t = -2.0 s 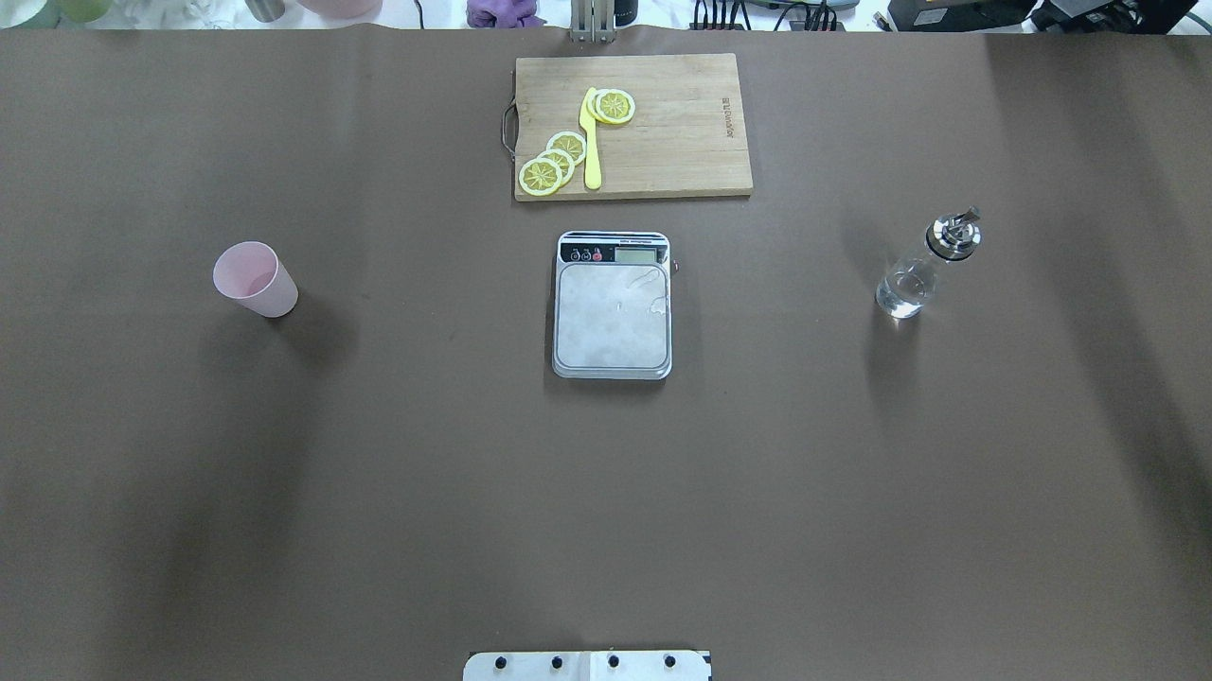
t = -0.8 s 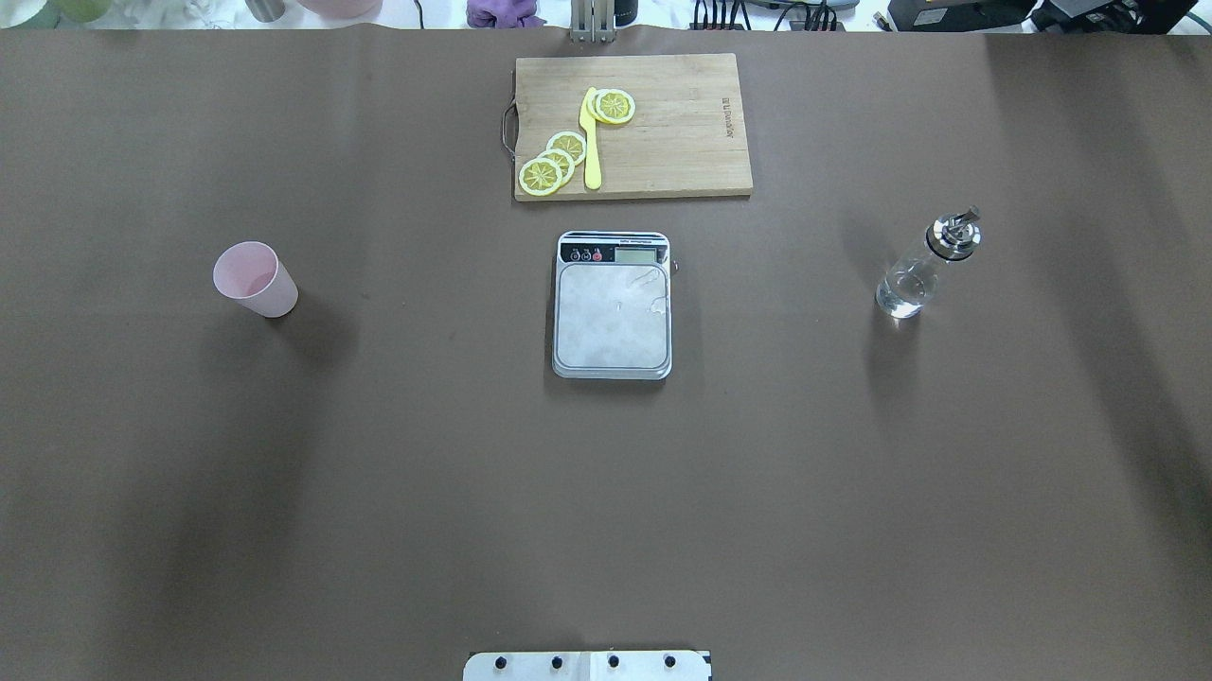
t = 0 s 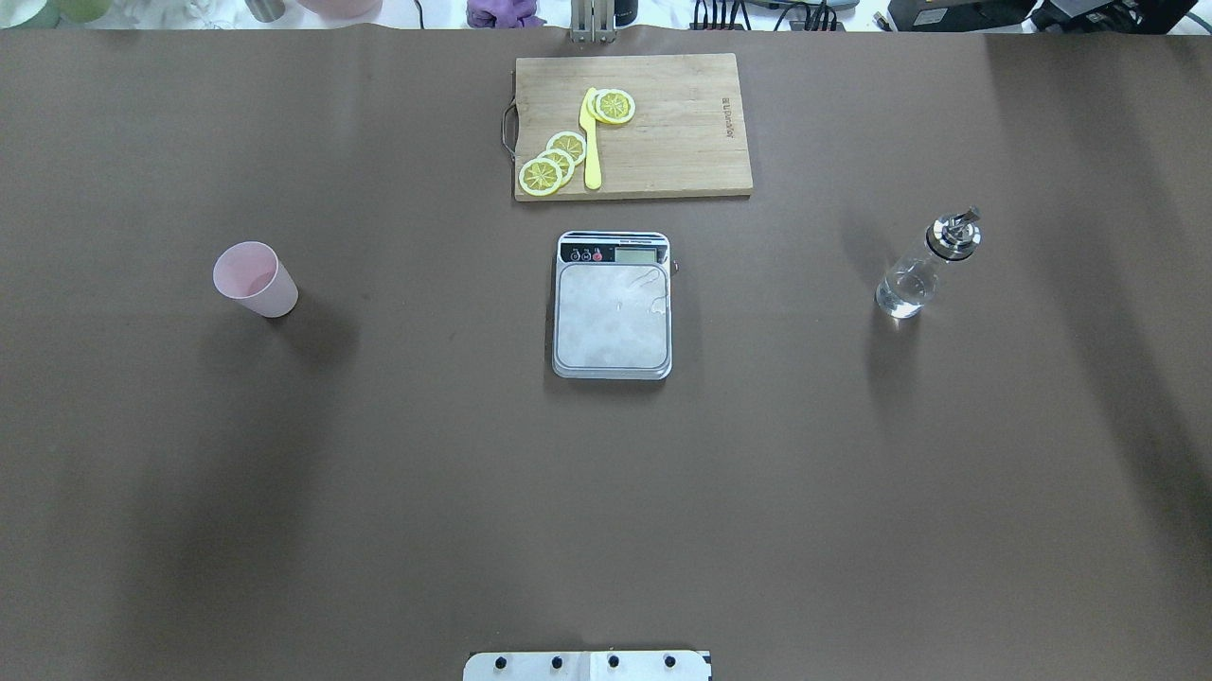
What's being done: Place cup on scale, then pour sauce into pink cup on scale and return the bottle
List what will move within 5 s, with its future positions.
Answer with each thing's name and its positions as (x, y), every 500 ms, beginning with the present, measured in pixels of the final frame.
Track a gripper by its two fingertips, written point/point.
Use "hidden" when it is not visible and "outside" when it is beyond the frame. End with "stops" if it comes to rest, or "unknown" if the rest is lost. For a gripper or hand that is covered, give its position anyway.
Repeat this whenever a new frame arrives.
pink plastic cup: (256, 280) (256, 280) (256, 280) (256, 280) (256, 280) (256, 280) (256, 280) (256, 280) (260, 269) (273, 238) (397, 235)
robot's left gripper: outside outside outside outside outside/(61, 205) (121, 238)/(194, 223) (174, 267)/(243, 255) (189, 277)/(251, 268) (224, 288)/(243, 285) (232, 256)/(234, 255) (348, 228)/(350, 227)

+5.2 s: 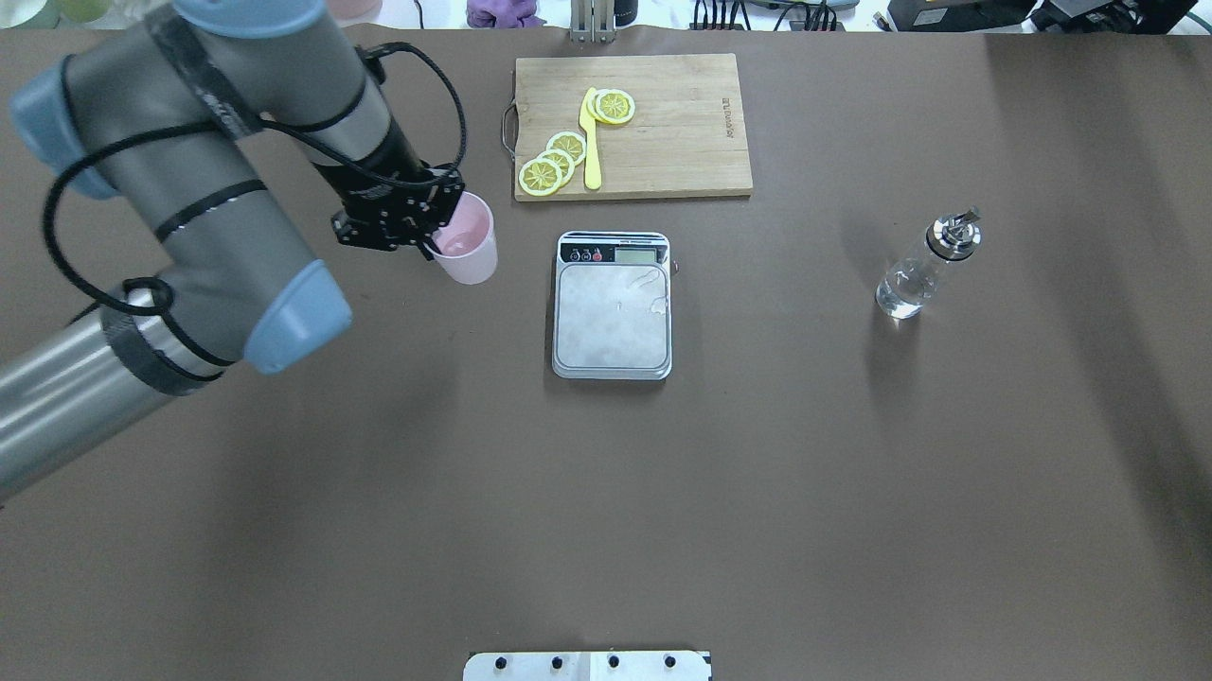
pink plastic cup: (464, 238) (586, 247) (610, 265) (614, 284) stops
robot's left gripper: (422, 248)/(424, 248) (558, 259)/(560, 258) (582, 280)/(584, 279) (584, 294)/(591, 290) (562, 295)/(616, 269) (512, 284)/(582, 248) (478, 277)/(549, 240) (461, 276)/(533, 237) (454, 276)/(525, 237) (441, 279)/(512, 242) (396, 286)/(470, 258)
robot's right gripper: outside outside outside outside outside outside (1209, 218)/outside (1054, 261)/(1123, 237) (1002, 296)/(1078, 272) (976, 312)/(1050, 293) (979, 309)/(1048, 296)

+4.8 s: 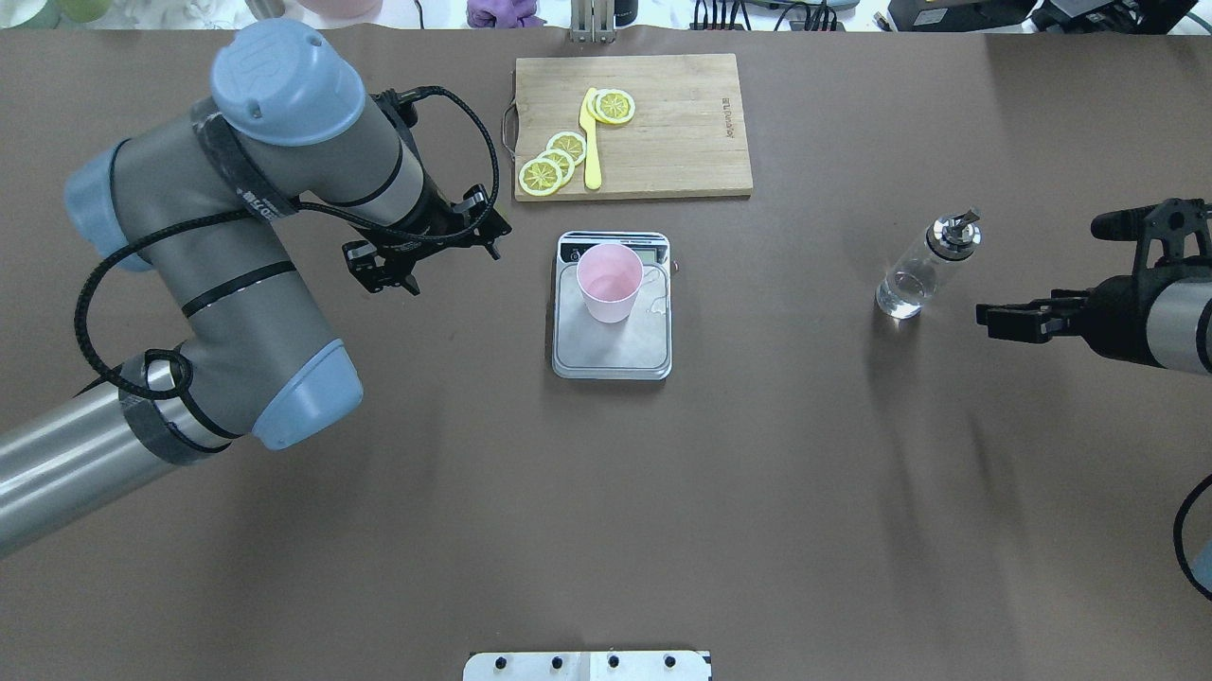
robot's left gripper: (420, 284)/(493, 252) (364, 276)/(438, 251) (327, 274)/(403, 251) (322, 274)/(398, 252) stops
robot's right gripper: (978, 314)/(1048, 299) (965, 308)/(1034, 295) (932, 312)/(1000, 298) (912, 302)/(981, 287) (911, 302)/(979, 287) (903, 302)/(969, 286) (892, 298)/(957, 280) (886, 297)/(952, 278) (885, 289)/(951, 270) (884, 282)/(949, 262) (887, 275)/(949, 257)

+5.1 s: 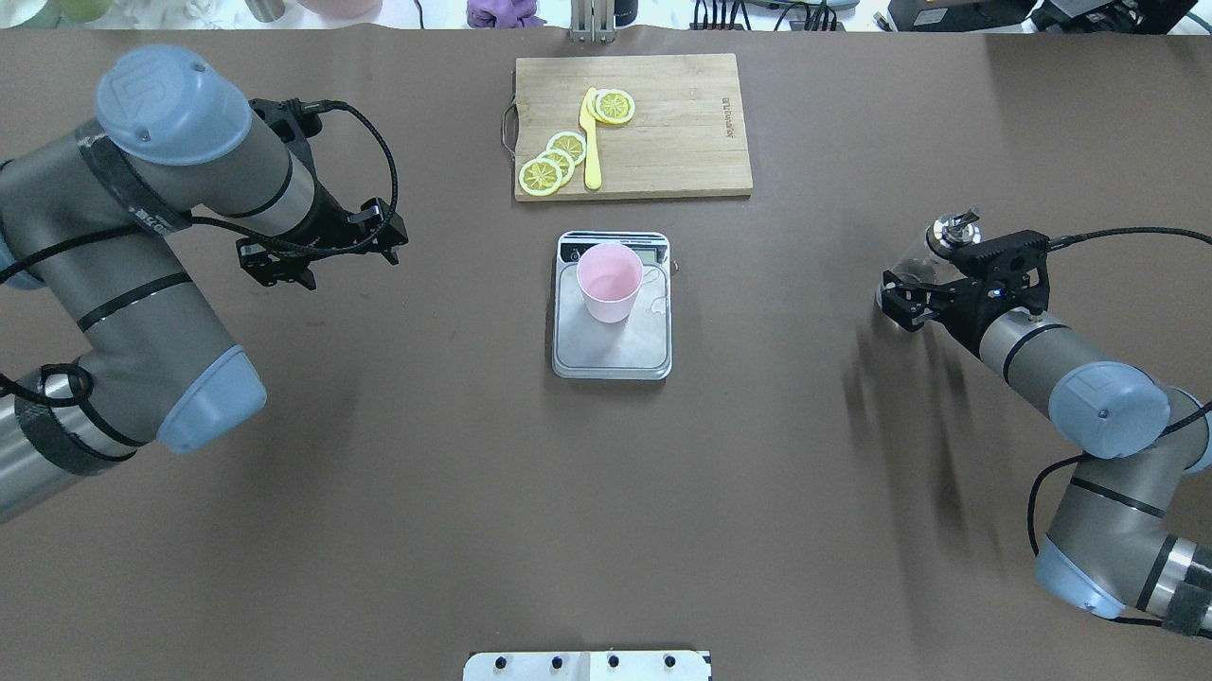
clear glass bottle with metal spout: (924, 269) (909, 255) (910, 228) (914, 199) (910, 176) (851, 169) (813, 187) (782, 209) (762, 225) (747, 226) (736, 224)
robot's left gripper: (316, 279)/(391, 257) (315, 279)/(390, 257) (310, 280)/(385, 258) (287, 269)/(363, 250) (226, 240)/(305, 232) (111, 189)/(194, 206) (39, 175)/(124, 197) (38, 176)/(122, 198) (30, 180)/(115, 201) stops
robot's right gripper: (886, 273)/(947, 256) (876, 251)/(922, 238) (880, 222)/(928, 205) (887, 197)/(936, 173) (881, 168)/(932, 137) (827, 165)/(874, 128) (772, 199)/(812, 160) (761, 221)/(791, 178) (752, 233)/(773, 190) (745, 234)/(758, 192) (730, 232)/(741, 191)

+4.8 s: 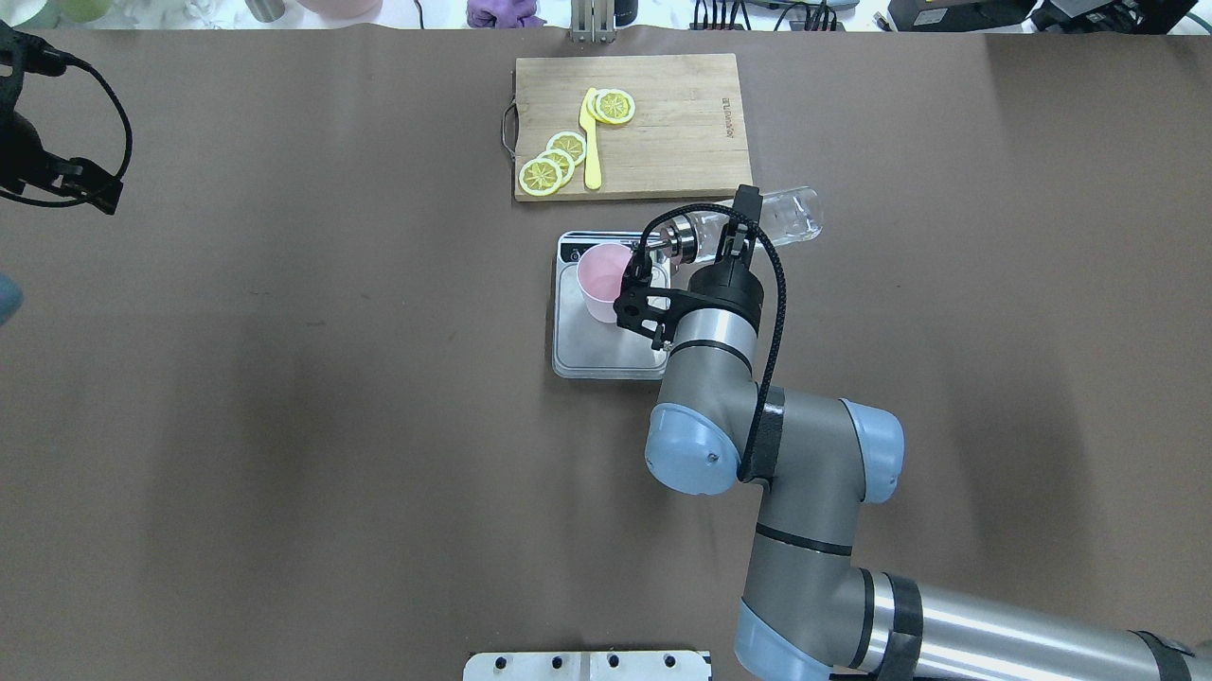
clear glass bottle with metal spout: (739, 225) (733, 223) (734, 212) (737, 202) (736, 198) (730, 202) (724, 206) (755, 185) (815, 165) (908, 156) (947, 168)
robot's right gripper: (735, 233)/(747, 191) (732, 232)/(740, 192) (732, 220)/(735, 180) (736, 207)/(734, 168) (740, 198)/(733, 160) (732, 202)/(731, 165) (714, 213)/(732, 176) (712, 202)/(740, 164) (788, 168)/(832, 131) (871, 157)/(925, 133) (920, 163)/(970, 154)

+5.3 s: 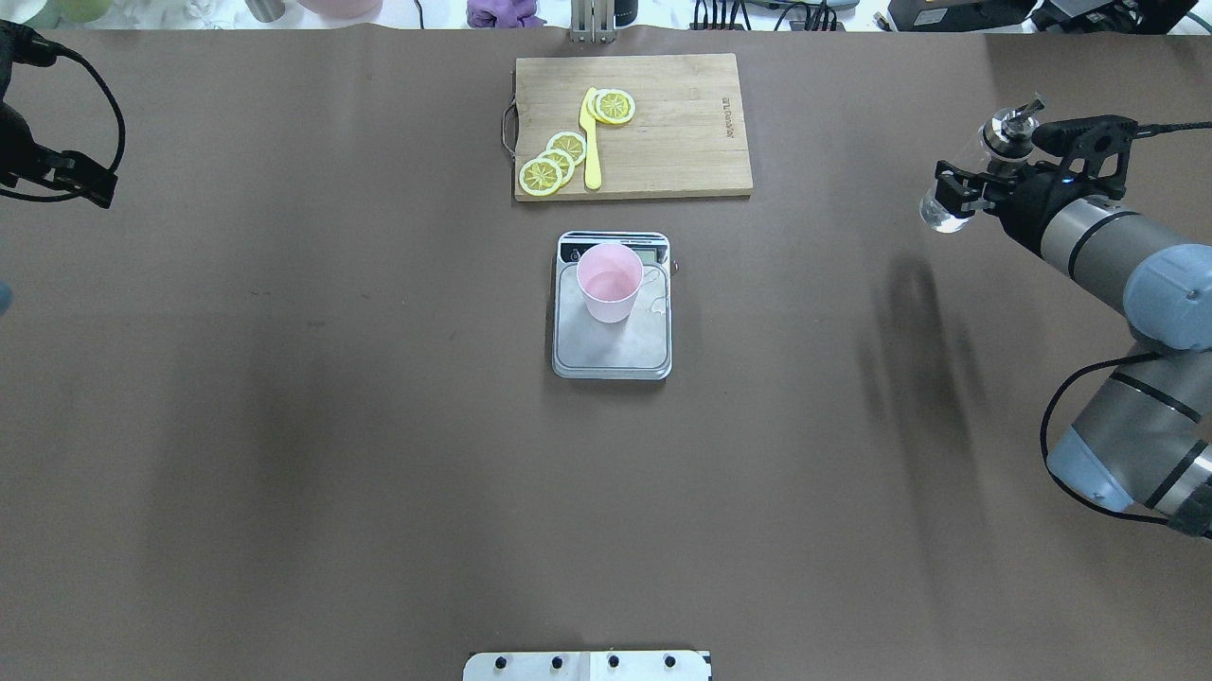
clear glass bottle with metal spout: (973, 176) (991, 185) (994, 190) (996, 195) (995, 200) (991, 204) (992, 207) (988, 207) (982, 209) stops
robot's right gripper: (946, 168)/(994, 161) (956, 178)/(1003, 172) (959, 185)/(1006, 179) (962, 188)/(1008, 182) (962, 192)/(1008, 186) (959, 197)/(1004, 192) (960, 200)/(1005, 194) (957, 199)/(1003, 193) (950, 201)/(1014, 192) (960, 204)/(1026, 195) (970, 219)/(1036, 209)

